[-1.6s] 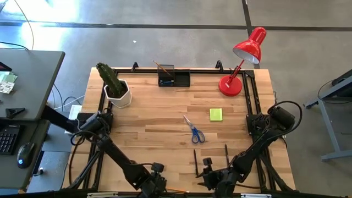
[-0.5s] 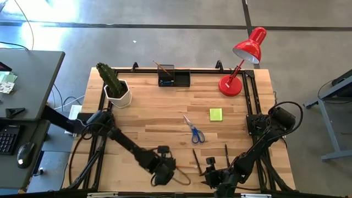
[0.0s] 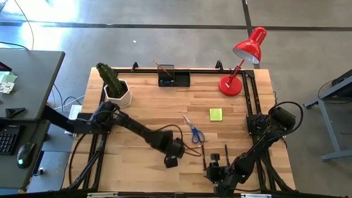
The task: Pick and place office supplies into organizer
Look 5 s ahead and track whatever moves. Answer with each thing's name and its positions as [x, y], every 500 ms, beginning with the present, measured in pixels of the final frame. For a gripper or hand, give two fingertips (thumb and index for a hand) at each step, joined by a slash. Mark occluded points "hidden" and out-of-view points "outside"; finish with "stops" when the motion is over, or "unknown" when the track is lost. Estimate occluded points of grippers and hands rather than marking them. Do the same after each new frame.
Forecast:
orange pencil: [194, 148] [195, 152] [197, 155] [197, 155] [197, 155] [197, 155] [197, 154] [199, 153] [200, 148] [201, 139] hidden
black pen: [204, 158] [207, 159] [210, 159] stops
robot's left gripper: [174, 147]/[174, 148] [186, 158]/[186, 160] [178, 147]/[178, 147] [172, 154]/[172, 154] [167, 162]/[167, 162] stops
robot's right gripper: [204, 176]/[204, 171] [203, 165]/[204, 161] [205, 156]/[204, 151] [205, 152]/[204, 148] [207, 153]/[206, 148] [207, 152]/[206, 148] [207, 152]/[207, 151] [208, 152]/[208, 151] [212, 147]/[211, 146] [218, 134]/[218, 133] [213, 113]/[213, 112]

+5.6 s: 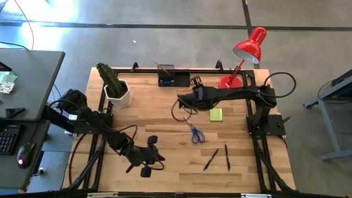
orange pencil: hidden [178, 69] [177, 66] [176, 63] [177, 59] [178, 58] [172, 67] stops
hand on the right: outside outside outside [181, 191]/[186, 186] [183, 185]/[189, 181] [183, 179]/[189, 175] [177, 181]/[183, 177] [184, 187]/[190, 184] outside outside outside
robot's left gripper: [165, 160]/[165, 160] [164, 160]/[164, 160] [164, 159]/[164, 159] [164, 159]/[164, 159] [169, 158]/[169, 158] [170, 158]/[170, 158] [170, 158]/[170, 158] [170, 158]/[169, 158] [169, 158]/[169, 158] [170, 159]/[170, 159] [174, 154]/[174, 154]
robot's right gripper: [200, 88]/[199, 87] [188, 69]/[187, 68] [187, 62]/[186, 62] [181, 58]/[181, 58] [182, 51]/[182, 51] [182, 50]/[182, 50] [180, 55]/[178, 54] [177, 57]/[173, 56] [184, 62]/[185, 59] [183, 64]/[185, 63] [181, 63]/[185, 63]

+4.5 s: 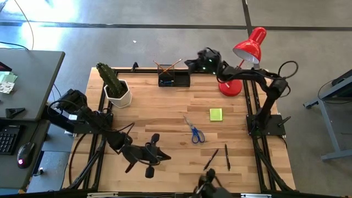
robot's left gripper: [171, 159]/[171, 159] [174, 154]/[174, 154] [175, 154]/[175, 154] [168, 145]/[168, 146] [146, 162]/[146, 162] [153, 157]/[150, 162] [170, 159]/[163, 171] [188, 165]/[184, 174] [209, 166]/[208, 174] [214, 155]/[215, 162] [213, 155]/[214, 161]
robot's right gripper: [184, 64]/[186, 63] [181, 63]/[184, 63] [177, 61]/[180, 61] [172, 69]/[174, 68] [173, 65]/[175, 62] [180, 68]/[181, 66] [188, 93]/[189, 90] [211, 109]/[211, 107] [219, 114]/[219, 112] [219, 117]/[218, 115] [219, 117]/[218, 115]

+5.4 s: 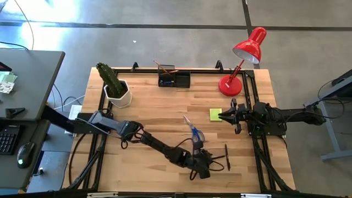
black pen: [213, 158] [213, 158] [213, 158] [214, 160] [218, 162] [214, 152] [206, 142] [204, 142] [204, 142] [186, 145] [176, 137]
robot's left gripper: [211, 156]/[212, 162] [210, 159]/[211, 164] [211, 161]/[211, 162] [212, 162]/[212, 163] [217, 162]/[217, 163] [211, 152]/[211, 154] [197, 140]/[196, 141] [197, 140]/[196, 142] [197, 140]/[196, 143] [184, 145]/[184, 147] [176, 135]/[175, 139]

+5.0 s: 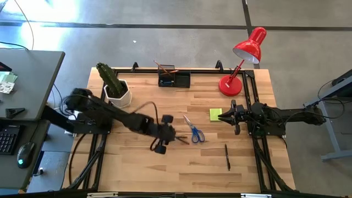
orange pencil: [170, 72] [170, 72] [171, 72] [177, 115] [169, 142] [167, 146] [167, 146] [167, 146] [167, 146] [170, 140] [169, 141]
black pen: [176, 137] [175, 128] stops
hand on the right: outside [179, 152]/[182, 142] [176, 88]/[182, 83] [183, 113]/[186, 106] [185, 183]/[189, 175] outside outside outside outside outside outside
robot's left gripper: [176, 135]/[175, 139] [164, 80]/[166, 93] [150, 54]/[157, 60] [150, 53]/[157, 61] [153, 67]/[154, 79] [148, 111]/[144, 121] [156, 140]/[150, 150] [169, 146]/[164, 156] [172, 147]/[170, 154] [175, 141]/[173, 146] [176, 139]/[174, 144]

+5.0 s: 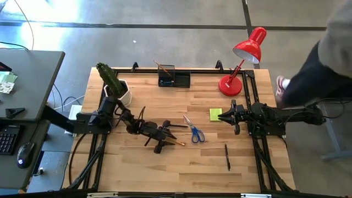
orange pencil: [169, 141] [169, 141] [169, 141] [169, 140] [168, 139] [166, 133] [165, 118] [163, 98] [164, 78] [170, 79] [175, 80]
orange pencil: [163, 69] [163, 69] [163, 69] [163, 69] [163, 69] [163, 69] [163, 69] [167, 72] [185, 92] [186, 97] [186, 103]
hand on the right: outside [340, 6]/[343, 11] outside [240, 13]/[238, 17] [210, 60]/[209, 65] [173, 68]/[171, 73] [162, 66]/[161, 71] [162, 67]/[165, 72] [185, 85]/[189, 90] [176, 77]/[180, 82] [167, 70]/[171, 74]
robot's left gripper: [176, 139]/[174, 144] [175, 141]/[174, 144] [175, 142]/[174, 142] [174, 142]/[174, 142] [174, 140]/[174, 141] [173, 137]/[172, 137] [169, 122]/[169, 122] [166, 97]/[166, 99] [166, 69]/[166, 70] [172, 64]/[173, 65] [178, 77]/[178, 79]

